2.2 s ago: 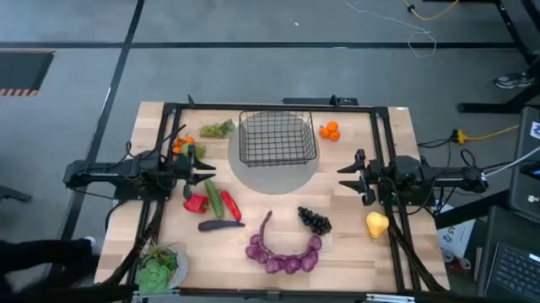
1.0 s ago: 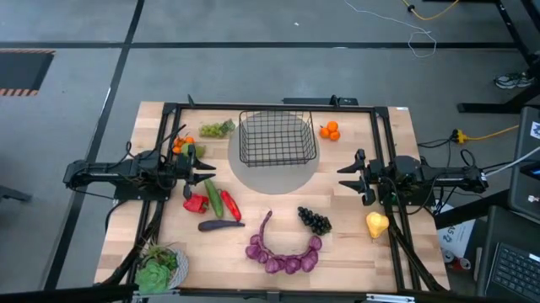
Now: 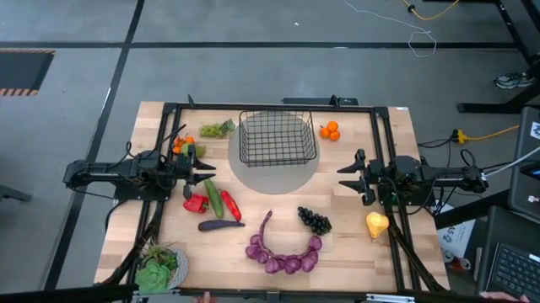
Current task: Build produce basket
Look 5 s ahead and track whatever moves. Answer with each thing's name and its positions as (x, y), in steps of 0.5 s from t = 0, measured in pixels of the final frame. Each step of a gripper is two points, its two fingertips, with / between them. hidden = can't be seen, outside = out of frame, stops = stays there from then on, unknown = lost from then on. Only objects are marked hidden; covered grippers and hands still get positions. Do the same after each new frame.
robot's left gripper: (216, 169)/(216, 175) (216, 169)/(216, 175) (216, 169)/(216, 175) (216, 170)/(216, 176) (216, 171)/(216, 176) (216, 171)/(216, 176) (216, 171)/(216, 176) (215, 169)/(215, 174) (205, 155)/(205, 161) (208, 169)/(206, 174) (215, 156)/(214, 160)
robot's right gripper: (339, 182)/(337, 172) (339, 182)/(337, 172) (339, 182)/(337, 172) (339, 182)/(337, 172) (339, 182)/(337, 172) (339, 182)/(337, 172) (339, 182)/(337, 172) (339, 182)/(337, 172) (339, 182)/(337, 172) (340, 181)/(338, 171) (348, 163)/(346, 155)

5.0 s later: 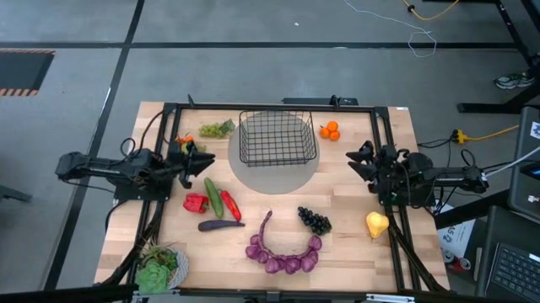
robot's left gripper: (215, 156)/(214, 160) (216, 156)/(215, 161) (233, 166)/(232, 171) (228, 128)/(232, 131) (205, 110)/(210, 111) (212, 120)/(217, 120) (223, 127)/(227, 127) (225, 127)/(229, 128) (225, 127)/(230, 128) (226, 127)/(228, 127) (227, 122)/(227, 122)
robot's right gripper: (348, 163)/(346, 155) (342, 155)/(342, 147) (333, 158)/(335, 151) (333, 159)/(335, 152) (333, 160)/(335, 152) (330, 161)/(333, 154) stops

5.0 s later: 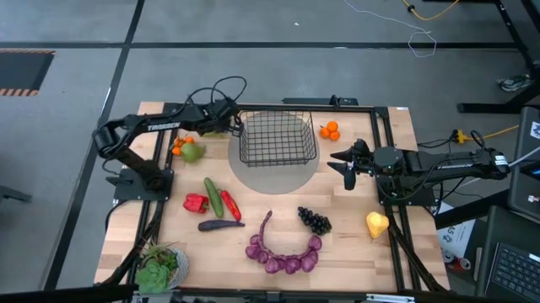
green grape bunch: (218, 129) (237, 123) (258, 120) (275, 124) (274, 124) (276, 130) (280, 138) stops
robot's left gripper: (227, 122)/(227, 122) (227, 104)/(227, 104) (253, 110)/(253, 110) (268, 116)/(268, 116) (276, 120)/(276, 120) (278, 122)/(279, 123) (276, 122)/(279, 125) (255, 132)/(258, 135) (229, 131)/(232, 133) (205, 138)/(208, 139) (199, 139)/(202, 140)

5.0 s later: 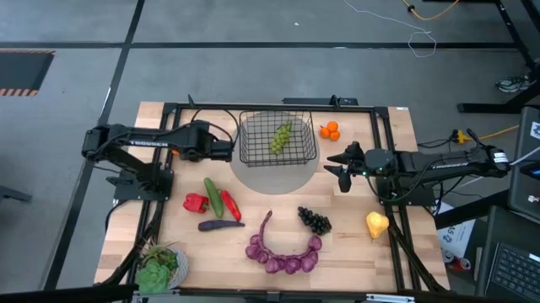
green pear: hidden (192, 152) hidden hidden (193, 151) (193, 152) hidden (206, 160) hidden hidden hidden
robot's left gripper: (199, 139)/(202, 140) (191, 139)/(192, 139) (184, 146)/(185, 146) (174, 150)/(175, 150) (187, 145)/(188, 145) (194, 154)/(194, 154) (210, 154)/(211, 154) (200, 160)/(201, 160) (193, 172)/(194, 172) (196, 168)/(197, 168) (218, 147)/(218, 147)

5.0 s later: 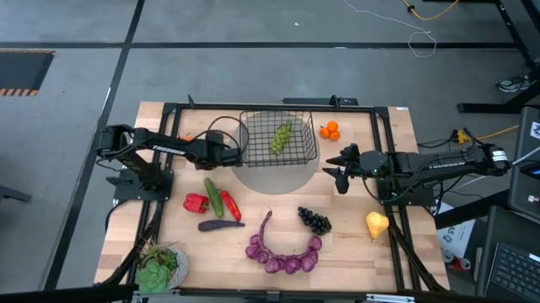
robot's left gripper: (218, 147)/(218, 147) (217, 145)/(217, 145) (212, 147)/(213, 147) (195, 150)/(195, 151) (212, 157)/(212, 157) (219, 143)/(219, 143) (216, 134)/(216, 134) (201, 138)/(201, 138) (192, 146)/(192, 146) stops

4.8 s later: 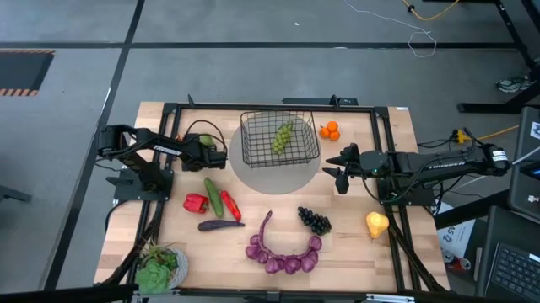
robot's left gripper: (189, 145)/(189, 145) (202, 153)/(202, 153) (205, 154)/(205, 154) (217, 151)/(217, 151) (215, 150)/(217, 151) (208, 154)/(212, 156) (201, 157)/(207, 158) (203, 154)/(209, 156) (203, 148)/(210, 150) (200, 154)/(206, 155) (211, 152)/(217, 153)

